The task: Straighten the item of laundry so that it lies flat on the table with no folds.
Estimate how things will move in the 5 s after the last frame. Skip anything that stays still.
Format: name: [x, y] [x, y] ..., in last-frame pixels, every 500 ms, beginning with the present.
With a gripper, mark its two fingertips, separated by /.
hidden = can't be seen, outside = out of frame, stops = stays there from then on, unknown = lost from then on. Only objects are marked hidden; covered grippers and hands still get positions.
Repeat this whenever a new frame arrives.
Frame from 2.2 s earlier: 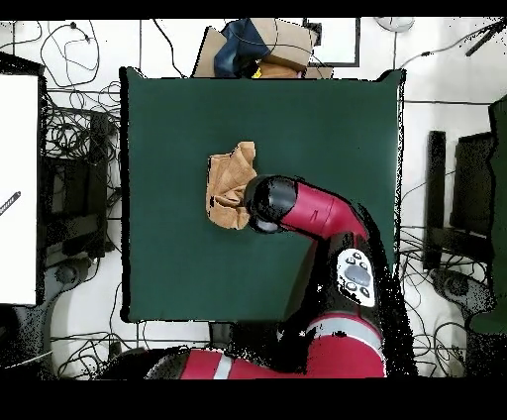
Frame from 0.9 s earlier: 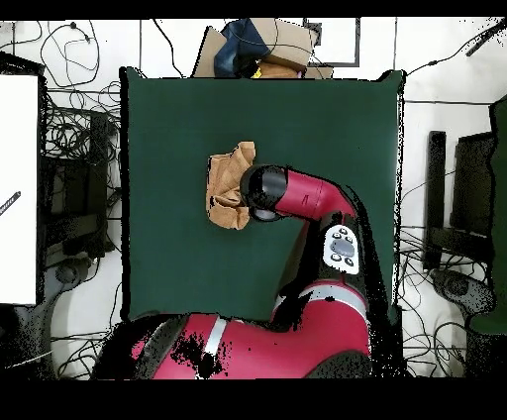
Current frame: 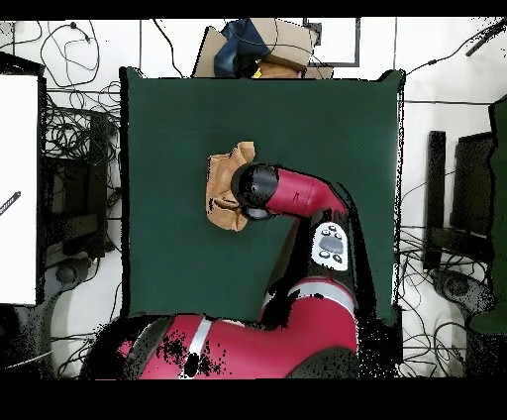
robot gripper: [249, 186]/[249, 202] [238, 185]/[238, 201] [232, 185]/[232, 201] [228, 185]/[228, 201] [227, 185]/[227, 201] [228, 185]/[228, 201] [231, 185]/[231, 201] [237, 186]/[237, 202] [240, 187]/[240, 203] stops

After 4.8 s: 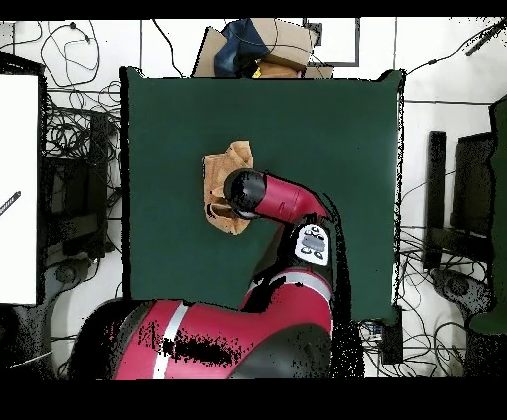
robot gripper: [241, 189]/[241, 204] [240, 189]/[240, 205] [240, 189]/[240, 205] [240, 191]/[240, 204] [240, 194]/[240, 201] [240, 195]/[240, 200] [241, 195]/[241, 200] [242, 195]/[242, 200] [239, 196]/[239, 201] [234, 198]/[234, 203] [230, 198]/[230, 203]

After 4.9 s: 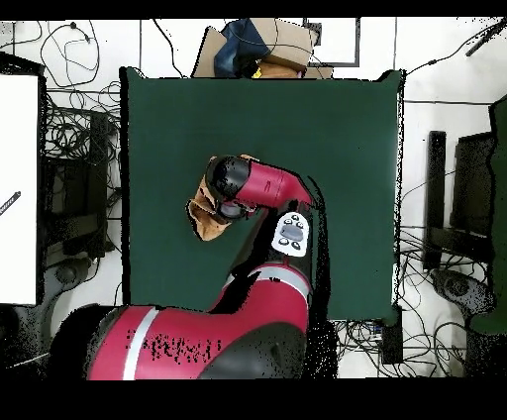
tan cloth: [223, 194] [219, 195] [219, 195] [221, 195] [227, 197] [241, 199] [245, 200] [245, 201] [250, 202] stops
robot gripper: [231, 198]/[231, 203] [227, 197]/[227, 202] [227, 197]/[227, 202] [229, 197]/[229, 202] [237, 198]/[237, 203] [253, 199]/[253, 204] [256, 200]/[256, 204] [257, 200]/[257, 204] [264, 200]/[264, 205] stops

